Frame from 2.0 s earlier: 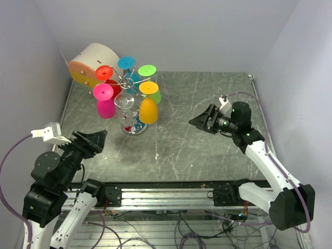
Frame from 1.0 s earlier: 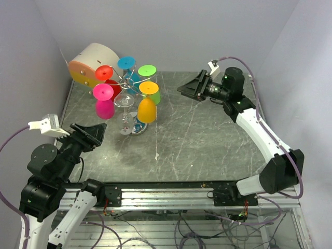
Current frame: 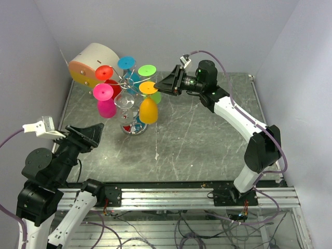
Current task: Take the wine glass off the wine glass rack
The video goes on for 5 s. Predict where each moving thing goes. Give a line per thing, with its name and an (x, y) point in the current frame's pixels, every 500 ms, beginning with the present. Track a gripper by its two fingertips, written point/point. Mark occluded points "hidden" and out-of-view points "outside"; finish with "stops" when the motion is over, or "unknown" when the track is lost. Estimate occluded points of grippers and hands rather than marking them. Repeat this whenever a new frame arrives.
orange plastic wine glass: (148, 106) (148, 104) (149, 98) (150, 95) (148, 97) (144, 96) (143, 94) (149, 93) (158, 97) (190, 93) (207, 89)
robot's left gripper: (93, 126)/(102, 123) (93, 127)/(102, 124) (94, 127)/(102, 124) (94, 127)/(102, 124) (95, 127)/(103, 124) (95, 127)/(103, 124) (95, 127)/(103, 124) (95, 127)/(103, 124) (94, 127)/(103, 124) (109, 114)/(118, 109) (141, 95)/(147, 91)
robot's right gripper: (154, 86)/(156, 89) (151, 87)/(152, 88) (152, 85)/(153, 85) (154, 85)/(154, 86) (151, 88)/(151, 89) (147, 86)/(147, 87) (146, 82)/(146, 82) (154, 80)/(155, 81) (161, 85)/(161, 85) (185, 89)/(186, 89) (198, 101)/(199, 100)

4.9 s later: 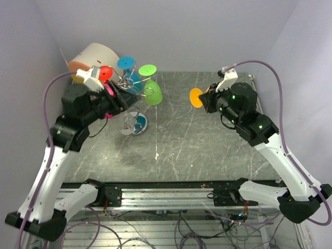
orange plastic wine glass: (209, 94) (204, 76) (187, 72) (171, 76) (168, 86) (166, 95) (149, 113) (146, 119) (146, 118) (156, 94) (202, 57)
robot's left gripper: (132, 101)/(139, 97) (147, 94)/(152, 88) (151, 100)/(154, 91) (152, 103)/(154, 95) (154, 102)/(154, 102) (149, 101)/(149, 101) (124, 111)/(124, 111) (119, 116)/(119, 116) (119, 118)/(119, 118) (114, 118)/(118, 117) (109, 118)/(116, 117)
robot's right gripper: (200, 96)/(201, 95) (189, 99)/(190, 98) (172, 100)/(173, 99) (155, 107)/(156, 106) (156, 114)/(160, 108) (193, 114)/(201, 108) (188, 123)/(200, 115) (169, 121)/(182, 109) (158, 114)/(170, 104) (167, 93)/(168, 92) (219, 53)/(221, 53)

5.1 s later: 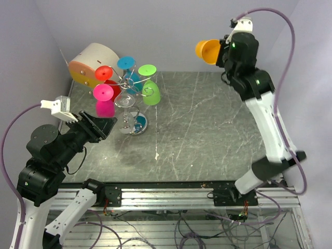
orange plastic wine glass: (210, 51) (205, 88) (204, 97) stops
robot's left gripper: (108, 119)/(115, 117) (106, 124)/(113, 122) (106, 130)/(113, 128) (106, 131)/(113, 130) (106, 131)/(113, 129) (103, 130)/(110, 128) stops
robot's right gripper: (221, 51)/(222, 51) (214, 89)/(215, 89) (214, 96)/(215, 96) (212, 85)/(220, 86) (179, 62)/(183, 64) (156, 65)/(158, 68) (154, 64)/(156, 67) (151, 66)/(153, 68) (151, 65)/(151, 66) (150, 65)/(151, 66) (149, 67)/(149, 67)

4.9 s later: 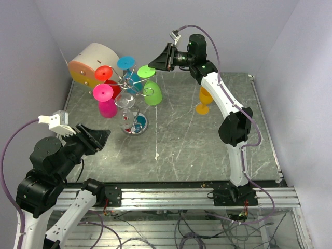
green plastic wine glass: (151, 88) (149, 80) (151, 77) (153, 78) (154, 77) (147, 80) (146, 79) (171, 56) (175, 60) (182, 89) (178, 100)
robot's left gripper: (102, 132)/(109, 130) (101, 133)/(108, 131) (101, 133)/(108, 131) (101, 133)/(108, 131) (102, 134)/(109, 131) (102, 134)/(109, 131) (102, 133)/(109, 131) (101, 133)/(108, 131) (115, 115)/(122, 112) (138, 109)/(141, 101) (142, 116)/(144, 107)
robot's right gripper: (148, 66)/(150, 67) (148, 65)/(149, 65) (152, 63)/(152, 63) (153, 63)/(153, 63) (156, 63)/(156, 63) (147, 66)/(148, 66) (146, 65)/(146, 66) (162, 56)/(162, 56) (172, 57)/(173, 56) (166, 114)/(166, 113) (157, 125)/(158, 124)

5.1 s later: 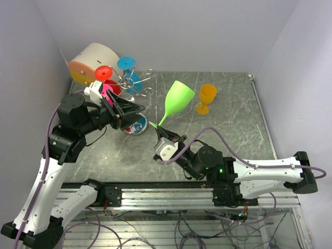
green plastic wine glass: (176, 101) (171, 97) (165, 97) (159, 110) (150, 115) (133, 121) (139, 117) (142, 110) (146, 103) (152, 91) (225, 49)
robot's left gripper: (142, 116)/(144, 107) (141, 119)/(143, 111) (142, 122)/(144, 115) (144, 121)/(144, 121) (128, 117)/(128, 117) (105, 122)/(105, 122) (108, 115)/(108, 115) (111, 108)/(111, 108) (116, 102)/(116, 102) (113, 101)/(119, 99) (109, 108)/(116, 106)
robot's right gripper: (156, 126)/(157, 125) (152, 124)/(153, 123) (143, 127)/(144, 126) (146, 140)/(151, 133) (184, 134)/(186, 132) (189, 92)/(190, 92) (175, 90)/(180, 81) (167, 96)/(170, 89) (161, 99)/(164, 92) (159, 88)/(160, 87) (229, 43)/(230, 43)

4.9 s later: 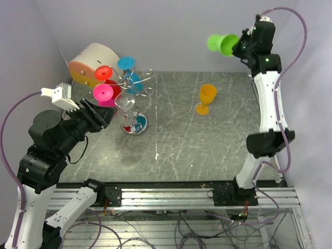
green plastic wine glass: (225, 45) (229, 78) (227, 92) (220, 100) stops
robot's left gripper: (109, 109)/(116, 107) (110, 116)/(116, 114) (107, 121)/(113, 119) (101, 126)/(108, 124) (101, 127)/(107, 124) (99, 128)/(106, 125) (98, 128)/(106, 125) (98, 128)/(105, 125) (95, 130)/(101, 127) stops
robot's right gripper: (233, 48)/(234, 48) (238, 86)/(239, 86) (237, 94)/(238, 94) (228, 99)/(230, 100) (229, 91)/(233, 92) (185, 73)/(190, 74) (147, 110)/(151, 109) (135, 112)/(137, 114) (132, 100)/(134, 102) (131, 105)/(134, 108) (130, 105)/(133, 108)

